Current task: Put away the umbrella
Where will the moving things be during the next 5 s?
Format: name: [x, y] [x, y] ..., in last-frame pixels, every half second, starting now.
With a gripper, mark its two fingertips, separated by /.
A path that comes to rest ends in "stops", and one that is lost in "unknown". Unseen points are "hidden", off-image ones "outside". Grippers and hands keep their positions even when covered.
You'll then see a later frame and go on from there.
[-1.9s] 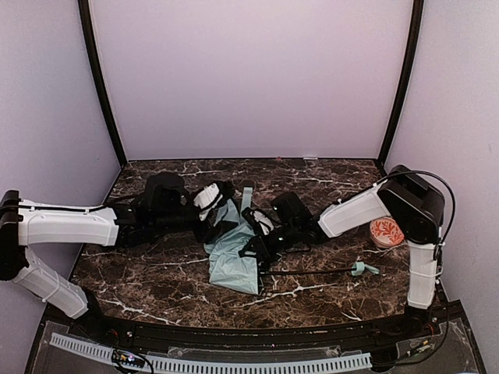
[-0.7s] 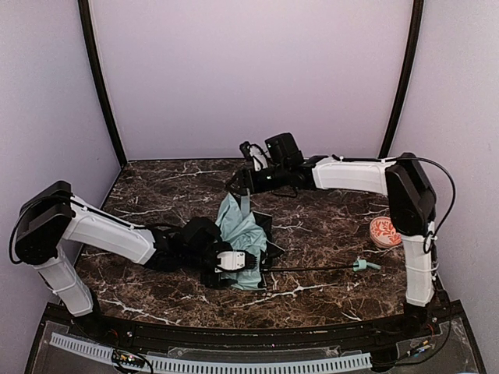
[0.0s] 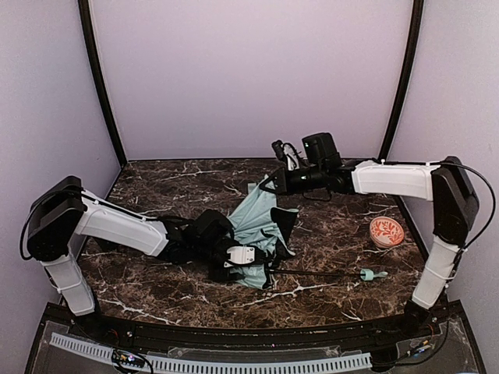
mint green folding umbrella: [263, 242] [264, 242] [267, 243] [265, 243] [263, 237] [260, 226] [263, 204] [301, 126] [241, 246] [242, 242] [254, 210]
left gripper: [251, 263]/[245, 277] [251, 263]/[245, 277] [249, 265]/[243, 279] [249, 266]/[243, 281] [243, 262]/[238, 276] [234, 252]/[233, 263] [224, 239]/[227, 250] [211, 213]/[221, 238] [212, 230]/[217, 253] [218, 251]/[219, 270] [226, 247]/[223, 261]
right gripper: [260, 185]/[264, 190] [279, 204]/[281, 209] [298, 211]/[301, 216] [294, 219]/[300, 229] [287, 227]/[292, 236] [288, 223]/[294, 232] [292, 211]/[299, 221] [317, 157]/[324, 168] [284, 256]/[286, 265] [291, 247]/[291, 255] [302, 221]/[304, 228]

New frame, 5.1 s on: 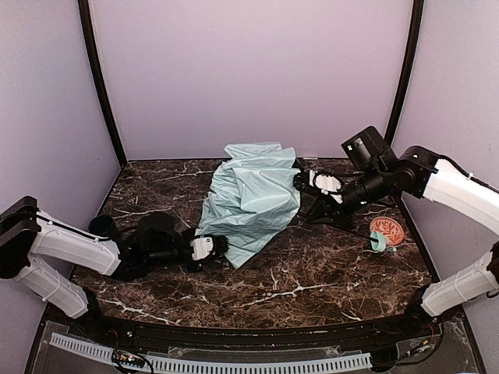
mint green folding umbrella: [257, 201] [258, 221] [258, 241] [258, 253] [257, 254] [257, 254] [257, 254] [258, 253] [260, 250] stops
left gripper: [228, 246]/[225, 259] [232, 259]/[231, 274] [236, 272]/[238, 290] [241, 276]/[243, 301] [246, 264]/[246, 305] [238, 251]/[242, 282] [227, 243]/[232, 266] [238, 246]/[237, 269] [248, 248]/[243, 262] [255, 242]/[250, 264] [266, 236]/[265, 263]
right gripper: [306, 213]/[307, 221] [305, 237]/[307, 245] [304, 261]/[307, 269] [302, 276]/[305, 285] [298, 276]/[300, 286] [279, 239]/[288, 262] [274, 237]/[271, 261] [266, 238]/[262, 258] [256, 239]/[262, 246] [260, 237]/[267, 245] [262, 237]/[269, 246]

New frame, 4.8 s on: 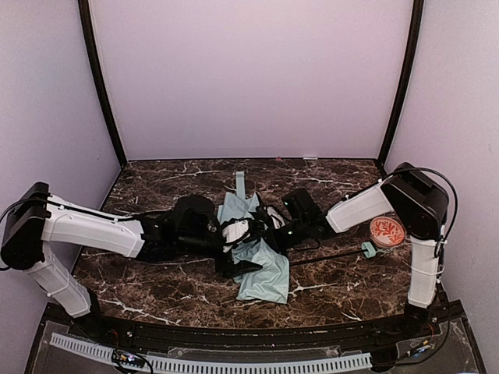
left gripper: [264, 232]/[263, 267] [268, 244]/[268, 258] [259, 250]/[260, 266] [258, 240]/[260, 258] [257, 228]/[258, 246] [256, 242]/[254, 250] [256, 242]/[254, 250] [256, 243]/[252, 251] [256, 244]/[251, 252] [249, 249]/[245, 265] [241, 254]/[238, 282]
right gripper: [262, 237]/[269, 246] [261, 231]/[268, 240] [252, 202]/[260, 210] [269, 239]/[277, 249] [278, 253]/[285, 264] [278, 246]/[284, 259] [275, 239]/[276, 253] [268, 264]/[267, 277] [258, 273]/[262, 283] [254, 276]/[265, 282] [252, 280]/[271, 281]

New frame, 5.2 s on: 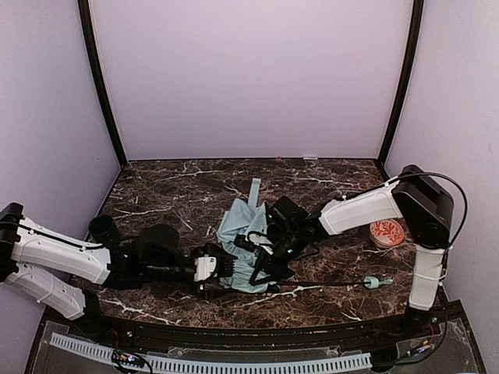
left gripper: [237, 257]/[234, 291] [251, 279]/[255, 300] [260, 285]/[258, 298] [261, 281]/[257, 290] [257, 277]/[253, 285] [252, 276]/[247, 285] [241, 273]/[240, 286] [234, 266]/[230, 292] [239, 269]/[245, 298] [249, 273]/[253, 294] [260, 276]/[255, 288]
right gripper: [251, 282]/[274, 280] [253, 286]/[274, 284] [265, 268]/[278, 271] [274, 268]/[278, 278] [271, 280]/[272, 294] [263, 283]/[268, 297] [262, 280]/[264, 291] [255, 282]/[266, 284] [251, 285]/[265, 287] [261, 272]/[276, 276] [277, 253]/[290, 259]

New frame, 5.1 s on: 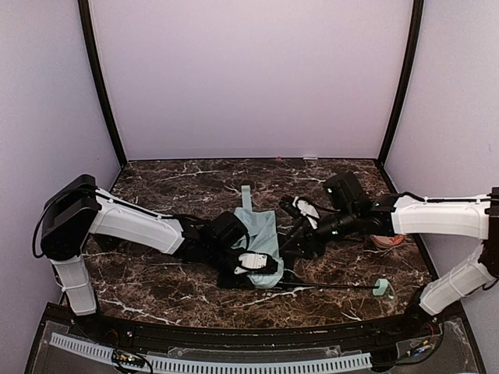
mint green folding umbrella: [265, 251] [264, 250] [263, 250] [262, 250] [260, 251] [255, 251] [245, 251] [242, 251] [247, 251] [253, 251] [258, 251]
left gripper: [261, 277]/[256, 287] [257, 275]/[252, 284] [253, 273]/[246, 283] [250, 272]/[243, 282] [229, 249]/[229, 271] [223, 245]/[227, 274] [235, 265]/[241, 295] [233, 260]/[237, 295] [236, 263]/[241, 296] [244, 273]/[252, 301] [226, 243]/[231, 280]
right gripper: [279, 251]/[292, 257] [267, 269]/[276, 281] [253, 280]/[262, 294] [250, 279]/[256, 293] [251, 275]/[256, 287] [249, 276]/[257, 284] [246, 284]/[261, 284] [244, 287]/[261, 284] [246, 287]/[264, 284] [249, 285]/[268, 284] [249, 277]/[269, 277]

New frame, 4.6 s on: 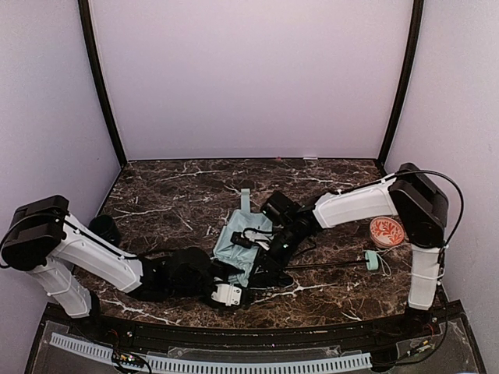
mint green folding umbrella: [253, 250] [260, 251] [262, 253] [265, 265] [267, 271] [270, 269] [274, 265] [274, 263] [272, 265] [268, 264] [264, 265]
left gripper: [245, 271]/[251, 301] [222, 236]/[226, 274] [225, 235]/[231, 272] [239, 261]/[248, 294] [254, 281]/[254, 293] [259, 282]/[258, 291] [256, 275]/[250, 285] [251, 277]/[248, 286] [248, 282]/[244, 291] [239, 276]/[237, 289] [216, 230]/[225, 265]
right gripper: [249, 284]/[267, 282] [249, 275]/[269, 276] [249, 272]/[269, 270] [250, 285]/[270, 285] [255, 284]/[273, 286] [272, 249]/[274, 272] [274, 251]/[277, 275] [269, 264]/[281, 299] [262, 278]/[270, 300] [253, 278]/[259, 293] [248, 272]/[253, 286]

